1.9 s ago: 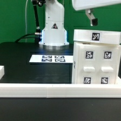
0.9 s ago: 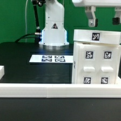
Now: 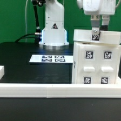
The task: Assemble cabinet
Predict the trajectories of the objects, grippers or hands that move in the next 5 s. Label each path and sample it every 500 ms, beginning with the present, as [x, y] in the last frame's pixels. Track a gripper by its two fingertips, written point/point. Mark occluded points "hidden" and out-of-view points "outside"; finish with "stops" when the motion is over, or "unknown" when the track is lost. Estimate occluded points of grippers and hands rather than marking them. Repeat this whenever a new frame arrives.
gripper: [97, 34]/[104, 32] [96, 35]/[101, 33] [94, 35]/[103, 33] [90, 34]/[107, 33] [89, 35]/[110, 34] [90, 35]/[109, 35] [93, 35]/[106, 35] [99, 35]/[100, 36] [105, 35]/[100, 35] [107, 32]/[103, 32] [108, 28]/[106, 26]

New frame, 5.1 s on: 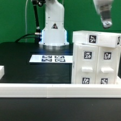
gripper: [107, 28]/[107, 27] [100, 27]/outside [95, 28]/outside [93, 28]/outside [94, 30]/[114, 29] [96, 35]/[106, 33] [92, 38]/[104, 36] [94, 38]/[102, 36] [90, 37]/[106, 37] [88, 37]/[109, 37] [90, 37]/[109, 37]

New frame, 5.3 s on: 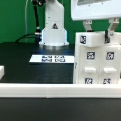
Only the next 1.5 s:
white cabinet top: [99, 39] [100, 38] [99, 38] [96, 39]
white two-door cabinet body: [98, 67] [98, 67] [97, 66] [94, 67]
gripper: [92, 37]/[107, 37] [98, 37]/[104, 37] [101, 36]/[101, 36] [102, 37]/[102, 38]

